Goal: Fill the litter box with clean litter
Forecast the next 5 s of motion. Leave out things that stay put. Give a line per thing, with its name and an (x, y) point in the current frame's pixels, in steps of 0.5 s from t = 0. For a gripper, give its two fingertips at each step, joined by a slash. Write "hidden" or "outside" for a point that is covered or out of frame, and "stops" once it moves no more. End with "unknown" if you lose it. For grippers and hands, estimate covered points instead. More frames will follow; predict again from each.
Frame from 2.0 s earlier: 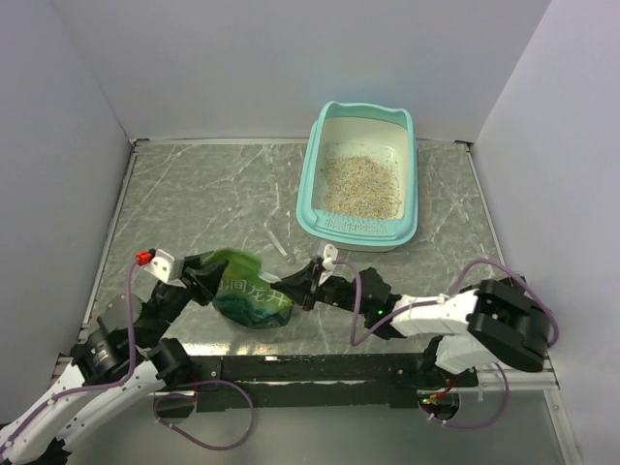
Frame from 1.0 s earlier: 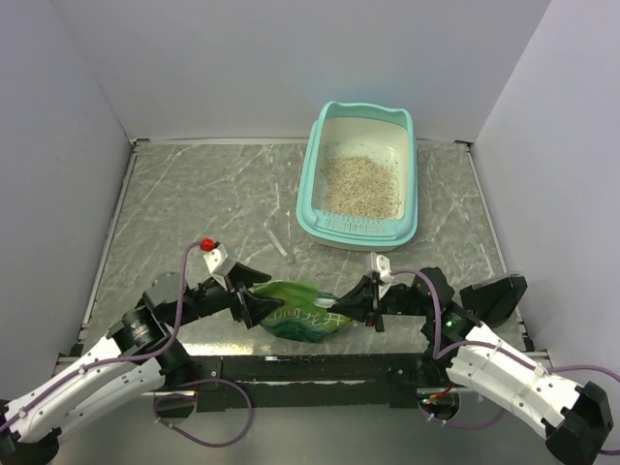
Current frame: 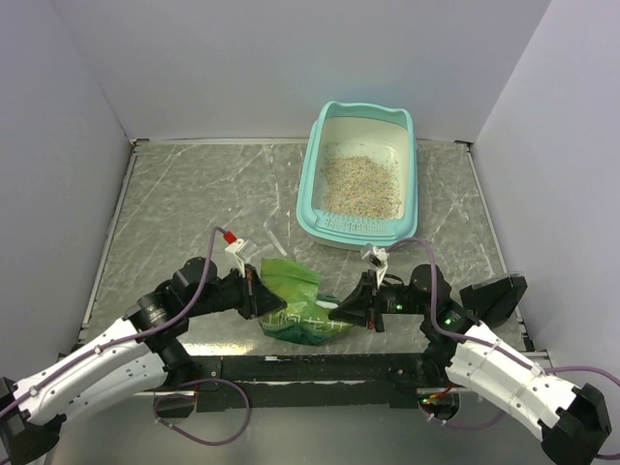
green litter bag: (300, 306) (304, 316) (306, 322) (308, 327) (308, 328) (305, 327) (303, 326) (300, 326) (300, 327) (306, 329) (319, 334)
robot's left gripper: (284, 302)/(284, 302) (273, 316)/(273, 316) (276, 322)/(276, 322) (270, 333)/(270, 333) (272, 334)/(272, 334) (272, 328)/(272, 328) (269, 325)/(269, 325) (268, 325)/(268, 325) (259, 316)/(265, 315) (269, 290)/(278, 301) (294, 305)/(295, 328)
robot's right gripper: (329, 314)/(329, 314) (333, 328)/(333, 328) (336, 335)/(336, 335) (343, 326)/(353, 323) (348, 316)/(356, 299) (325, 352)/(330, 327) (314, 344)/(319, 319) (314, 351)/(318, 326) (318, 342)/(318, 342) (323, 335)/(323, 335) (339, 340)/(339, 340)

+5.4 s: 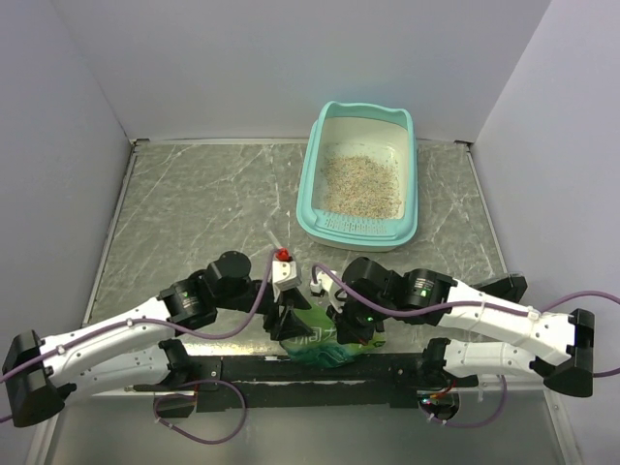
green litter bag: (328, 337) (326, 336) (320, 334) (314, 331) (303, 315) (292, 300) (290, 299) (289, 298) (288, 297) (285, 291) (284, 289)
robot's left gripper: (310, 308)/(312, 333) (313, 322)/(314, 347) (318, 331)/(318, 332) (298, 315)/(298, 315) (281, 276)/(281, 276) (277, 284)/(278, 284) (277, 285)/(277, 285) (275, 285)/(275, 285) (273, 283)/(273, 283) (268, 280)/(268, 280) (266, 276)/(266, 277)
robot's right gripper: (340, 341)/(340, 341) (342, 342)/(342, 342) (347, 341)/(347, 341) (328, 325)/(328, 325) (311, 281)/(311, 281) (304, 293)/(307, 285) (313, 292)/(318, 282) (318, 286)/(318, 286) (335, 276)/(353, 260) (361, 282)/(385, 275) (362, 308)/(383, 303)

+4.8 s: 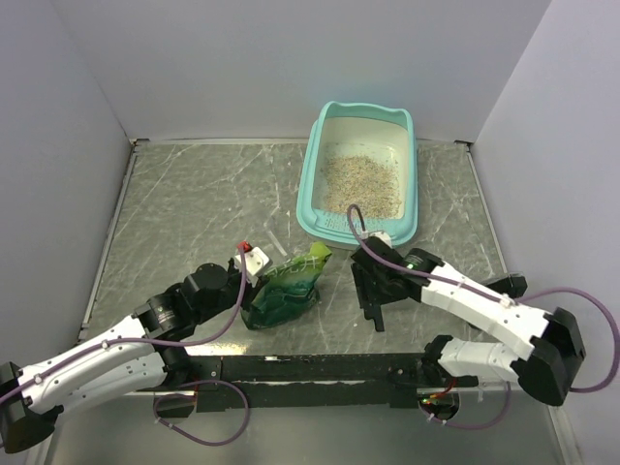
black bag clip: (376, 313) (376, 313) (376, 313) (378, 311) (375, 301) (356, 289) (336, 297) (317, 304) (306, 300) stops
robot's left gripper: (267, 278)/(267, 278) (263, 274)/(265, 276) (260, 271)/(265, 276) (259, 270)/(265, 275) (254, 259)/(268, 273) (266, 251)/(278, 271) (294, 274)/(295, 295) (296, 273)/(294, 294) (299, 273)/(298, 290) (299, 283)/(299, 285) (297, 285)/(297, 286)
robot's right gripper: (364, 301)/(387, 296) (361, 314)/(380, 309) (366, 314)/(380, 310) (378, 308)/(378, 308) (378, 294)/(378, 294) (357, 292)/(357, 292) (342, 307)/(342, 307) (326, 299)/(326, 299) (315, 295)/(315, 295) (313, 295)/(313, 294) (328, 308)/(329, 283)

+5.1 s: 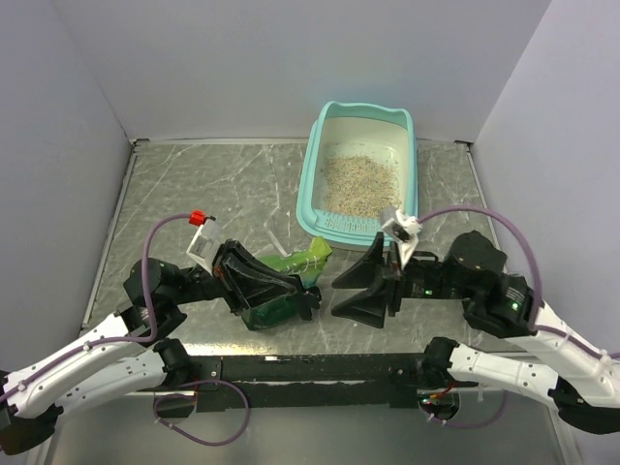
black bag clip: (304, 297) (304, 294) (302, 292) (303, 287) (323, 275) (322, 263) (316, 257) (310, 256) (305, 256) (298, 256) (292, 257)
robot's left gripper: (297, 284)/(297, 286) (299, 280)/(299, 282) (300, 277)/(300, 279) (295, 265)/(296, 288) (269, 257)/(283, 278) (269, 266)/(283, 284) (269, 272)/(276, 281) (271, 277)/(271, 277) stops
robot's right gripper: (330, 308)/(331, 283) (318, 306)/(321, 278) (312, 302)/(315, 274) (312, 284)/(312, 284) (333, 274)/(334, 273) (333, 260)/(334, 258) (326, 257)/(327, 255) (319, 248)/(320, 245) (312, 253)/(311, 250) (305, 252)/(304, 249) (299, 253)/(298, 250)

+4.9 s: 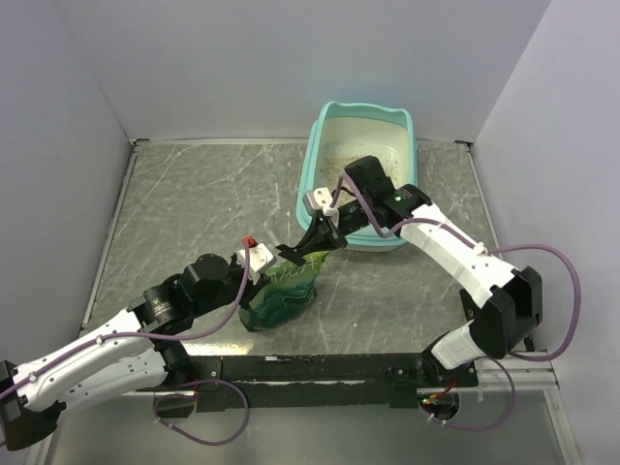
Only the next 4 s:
green litter bag: (280, 291) (278, 293) (277, 294) (275, 296) (272, 298) stops
black bag clip: (292, 255) (294, 264) (294, 264) (291, 267) (287, 269) stops
robot's left gripper: (269, 278)/(269, 278) (268, 279)/(268, 279) (268, 279)/(268, 279) (267, 279)/(267, 279) (261, 279)/(261, 279) (257, 280)/(257, 280) (255, 281)/(255, 281) (259, 280)/(259, 280) (261, 261)/(269, 271)
robot's right gripper: (299, 252)/(298, 249) (302, 263)/(301, 260) (307, 261)/(306, 258) (306, 265)/(305, 262) (297, 267)/(296, 264) (290, 273)/(289, 270) (289, 300)/(277, 266) (294, 297)/(288, 260) (316, 243)/(341, 213)

